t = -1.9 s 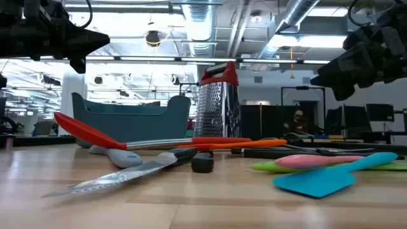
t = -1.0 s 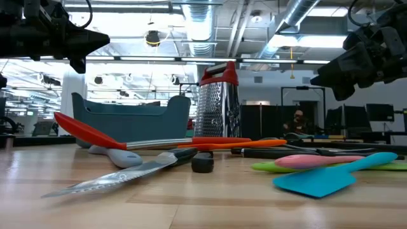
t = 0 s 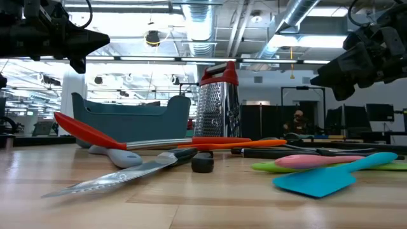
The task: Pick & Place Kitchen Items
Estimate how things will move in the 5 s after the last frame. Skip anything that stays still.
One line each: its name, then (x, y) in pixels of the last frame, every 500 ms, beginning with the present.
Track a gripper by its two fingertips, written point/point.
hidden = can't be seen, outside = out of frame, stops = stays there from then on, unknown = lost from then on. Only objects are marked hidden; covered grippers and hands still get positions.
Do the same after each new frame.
robot's left gripper: (108, 39)/(108, 38) (108, 39)/(108, 38) (108, 38)/(108, 37) (108, 37)/(107, 36) (102, 11)/(101, 10) outside outside (175, 49)/(169, 35) (175, 96)/(171, 92) (185, 121)/(185, 121) (188, 134)/(189, 135)

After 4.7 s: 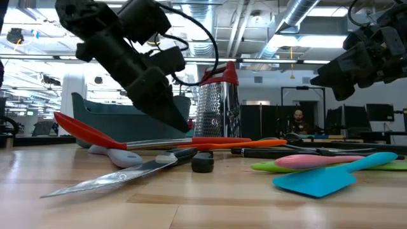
red serving spoon with metal shaft: (151, 140) (151, 140) (151, 140) (153, 139) (155, 138) (140, 69) (127, 6) (142, 34) (144, 70) (147, 91) (151, 100)
utensil with thick black handle: (203, 162) (203, 160) (202, 159) (200, 159) (197, 161) stops
robot's left gripper: (188, 128)/(189, 128) (188, 133)/(190, 134) (187, 141)/(189, 143) (186, 143)/(187, 144) (188, 143)/(188, 143) (194, 41)/(195, 38) outside (160, 19)/(161, 16) (165, 63)/(165, 62) (169, 85)/(169, 84) (169, 94)/(170, 93)

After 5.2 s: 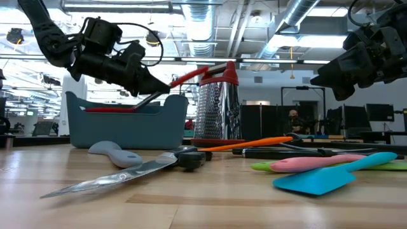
red serving spoon with metal shaft: (148, 97) (148, 103) (148, 109) (151, 113) stops
robot's left gripper: (169, 87)/(170, 87) (168, 98)/(168, 98) (167, 101)/(167, 100) (166, 99)/(168, 99) (161, 39)/(160, 26) outside outside (109, 2)/(109, 2) (102, 15)/(102, 15) (100, 30)/(100, 30) (97, 27)/(97, 27)
robot's right gripper: (315, 73)/(309, 82) (315, 73)/(309, 82) (315, 73)/(309, 82) (315, 73)/(309, 82) (315, 73)/(309, 82) (315, 73)/(309, 82) (307, 71)/(305, 79) (304, 58)/(305, 76) (308, 31)/(307, 49) (277, 40)/(285, 51) (274, 103)/(286, 103)

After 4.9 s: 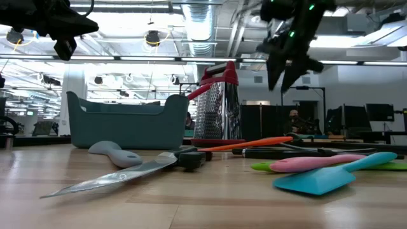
black serving spoon: (317, 148) (317, 148) (317, 148) (312, 145) (310, 144) (314, 144) (311, 145) (311, 146) (298, 117) (279, 68) (259, 18)
robot's left gripper: (97, 27)/(97, 27) (97, 28)/(97, 28) (97, 28)/(97, 28) (97, 28)/(97, 28) (97, 31)/(97, 31) (97, 31)/(97, 31) (97, 31)/(97, 31) (100, 37)/(100, 37) (101, 40)/(101, 39) (100, 38)/(100, 38) (101, 35)/(101, 35)
robot's right gripper: (270, 91)/(282, 93) (314, 127)/(327, 123) (336, 144)/(350, 141) (346, 159)/(356, 155) (350, 157)/(353, 156) (346, 137)/(347, 137) (331, 130)/(340, 131) (318, 153)/(337, 150) (325, 153)/(332, 152) (314, 115)/(321, 116) (267, 25)/(271, 30)

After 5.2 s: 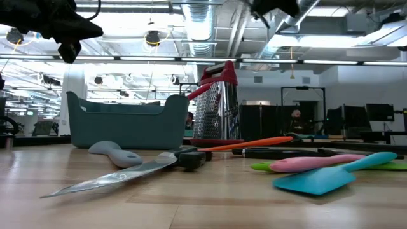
black serving spoon: (245, 5) (205, 29) (188, 61) (186, 77) (182, 82) (181, 94) (160, 109) stops
robot's left gripper: (102, 32)/(102, 32) (102, 29)/(102, 28) (103, 27)/(103, 27) (103, 26)/(103, 26) (103, 26)/(103, 26) (103, 26)/(103, 25) (103, 26)/(103, 26) (103, 26)/(103, 26) (103, 26)/(103, 26) (108, 17)/(104, 11) (129, 41)/(102, 26)
robot's right gripper: (250, 11)/(253, 16) (229, 41)/(232, 43) (223, 68)/(225, 70) (220, 82)/(222, 84) (215, 90)/(217, 91) (217, 99)/(219, 100) (214, 98)/(220, 100) (198, 63)/(206, 69) (220, 29)/(233, 38) outside outside

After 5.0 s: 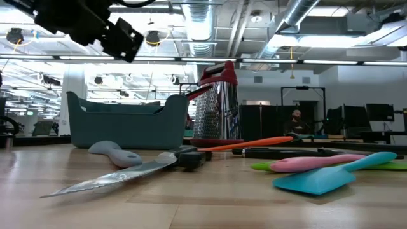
gray silicone spoon: (115, 154) (115, 154) (115, 154) (113, 154) (107, 116) (101, 68) (95, 20) (118, 29) (145, 64) (150, 86) (141, 97)
serrated knife with black handle: (129, 172) (129, 172) (129, 172) (130, 172) (141, 172) (154, 173) (167, 173) stops
robot's left gripper: (129, 41)/(102, 26) (139, 55)/(98, 49) (139, 138)/(96, 141) (137, 168)/(101, 174) (134, 170)/(123, 172) (159, 64)/(153, 63) outside outside (182, 41)/(182, 40) (189, 57)/(189, 55) (174, 73)/(174, 71)

